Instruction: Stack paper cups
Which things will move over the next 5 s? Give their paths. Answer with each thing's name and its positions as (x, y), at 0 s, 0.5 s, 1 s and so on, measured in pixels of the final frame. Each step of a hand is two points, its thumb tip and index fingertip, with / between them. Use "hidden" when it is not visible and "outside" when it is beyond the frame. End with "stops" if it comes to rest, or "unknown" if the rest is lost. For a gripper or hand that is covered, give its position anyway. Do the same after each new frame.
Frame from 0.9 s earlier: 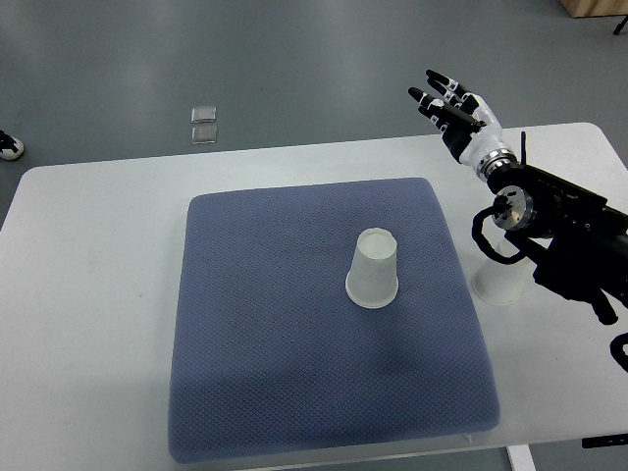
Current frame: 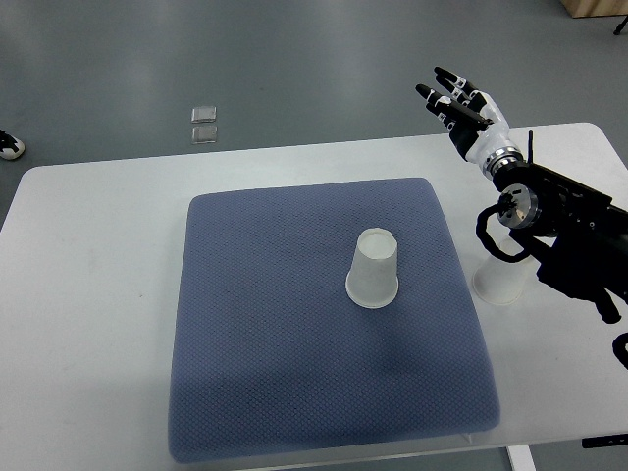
five-fingered robot hand: (416, 87)/(435, 68) (409, 74)/(427, 51) (464, 107)/(457, 62) (540, 206)/(506, 171) (550, 260)/(510, 230) (544, 277)/(505, 247) (530, 276)/(493, 247) (529, 267)/(493, 237) (533, 266)/(497, 235) (524, 275)/(490, 244) (516, 281)/(485, 254)

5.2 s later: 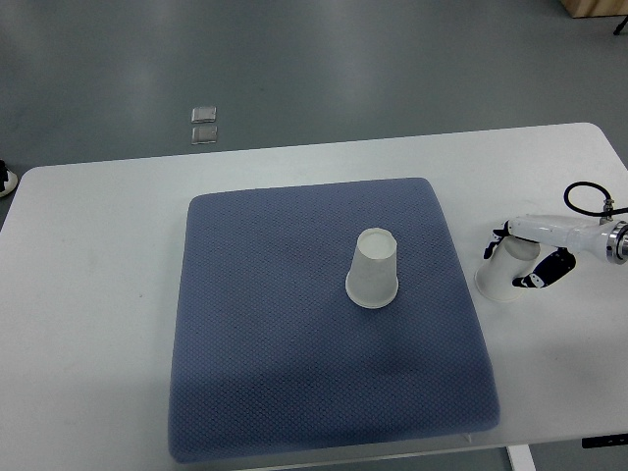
white paper cup: (506, 269) (512, 255) (503, 214) (462, 189) (426, 204) (390, 218) (383, 224) (380, 239) (375, 256) (374, 263) (374, 263)
five-fingered robot hand: (513, 283)/(485, 258) (513, 265)/(492, 243) (505, 224)/(480, 204) (466, 200)/(437, 180) (431, 214)/(401, 195) (396, 228)/(365, 209) (392, 235)/(361, 215) (392, 215)/(359, 188) (392, 189)/(356, 152) (398, 99)/(387, 51) (444, 69)/(457, 39)

